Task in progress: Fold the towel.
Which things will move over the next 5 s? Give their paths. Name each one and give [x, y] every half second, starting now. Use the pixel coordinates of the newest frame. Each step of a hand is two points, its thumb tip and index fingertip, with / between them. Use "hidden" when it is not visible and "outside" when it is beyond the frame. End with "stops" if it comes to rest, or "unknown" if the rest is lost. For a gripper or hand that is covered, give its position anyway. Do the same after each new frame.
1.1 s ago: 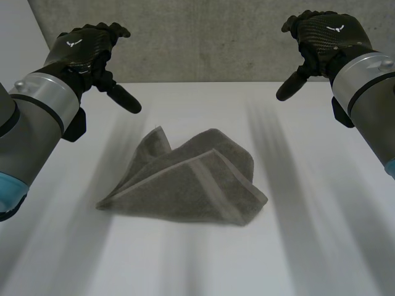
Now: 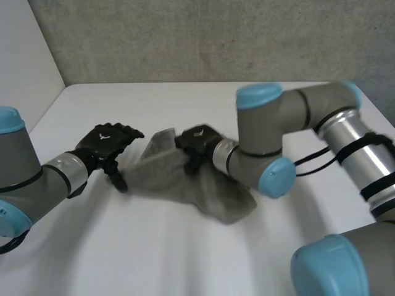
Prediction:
gray towel: [189, 175] [221, 175] [232, 191] [226, 153] [220, 115] [227, 187] [230, 188] [234, 191] [256, 186] [255, 187] [243, 131]
left robot hand: [123, 190]/[143, 136] [143, 190]/[166, 140] [171, 192]/[186, 162] [166, 158]/[177, 128] [161, 125]/[168, 94] [164, 196]/[173, 171] [172, 193]/[182, 166] [177, 202]/[189, 170] [185, 206]/[190, 173] [199, 210]/[201, 182] outside
right robot hand: [189, 171]/[177, 147] [215, 158]/[208, 134] [233, 179]/[221, 152] [236, 149]/[221, 125] [238, 120]/[221, 98] [260, 196]/[245, 174] [276, 197]/[273, 183] [270, 205]/[262, 187] [309, 177]/[304, 162] [306, 179]/[301, 167] outside

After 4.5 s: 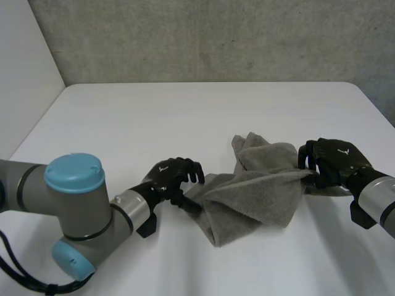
gray towel: [255, 187] [243, 131] [232, 74] [219, 61] [205, 112] [191, 162] [183, 184] [186, 168] [245, 173] [245, 181] [240, 183]
left robot hand: [199, 210]/[201, 182] outside outside outside outside [134, 249]/[144, 178] [135, 254]/[140, 197] [122, 157]/[120, 139] [107, 131]/[106, 122] [119, 147]/[120, 132] [128, 159]/[129, 139]
right robot hand: [306, 179]/[301, 167] outside outside outside outside [285, 184]/[280, 170] [285, 186]/[280, 172] [299, 118]/[293, 99] [300, 104]/[289, 92] [289, 130]/[277, 117] [279, 149]/[266, 134]

